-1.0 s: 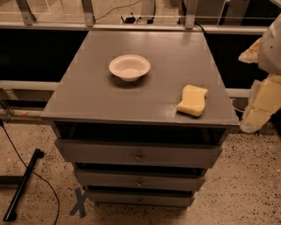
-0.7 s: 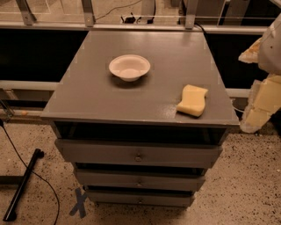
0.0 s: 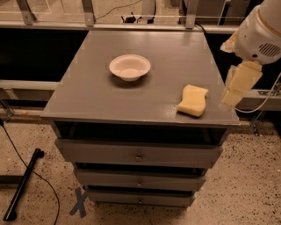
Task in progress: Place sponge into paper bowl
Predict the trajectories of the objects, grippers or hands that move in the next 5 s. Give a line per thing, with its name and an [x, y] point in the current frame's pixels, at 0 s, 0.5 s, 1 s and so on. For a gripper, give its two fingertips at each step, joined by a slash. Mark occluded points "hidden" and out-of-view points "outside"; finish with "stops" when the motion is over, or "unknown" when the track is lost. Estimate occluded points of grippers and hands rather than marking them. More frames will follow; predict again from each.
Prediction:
yellow sponge: [192, 101] [192, 101] [192, 101] [192, 101] [192, 100] [192, 98] [190, 94] [189, 77] [182, 53] [165, 41] [151, 43]
robot gripper: [224, 108]/[222, 48] [210, 109]/[209, 55] [195, 111]/[197, 62] [195, 115]/[201, 71] [195, 116]/[202, 78] [193, 115]/[200, 83] [192, 109]/[197, 85] [192, 93]/[196, 67] [187, 71]/[192, 43] [169, 58]/[174, 30] [156, 58]/[159, 33]

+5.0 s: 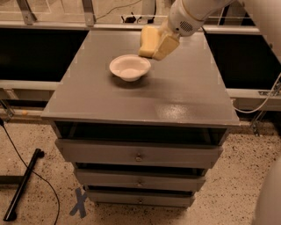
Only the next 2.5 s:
yellow sponge: [151, 43] [140, 53] [134, 58] [133, 64] [132, 67] [131, 67]
robot gripper: [156, 58]/[159, 33] [146, 67]/[148, 42] [140, 72]/[142, 48] [137, 74]/[141, 47] [140, 77]/[145, 42] [143, 78]/[149, 38]

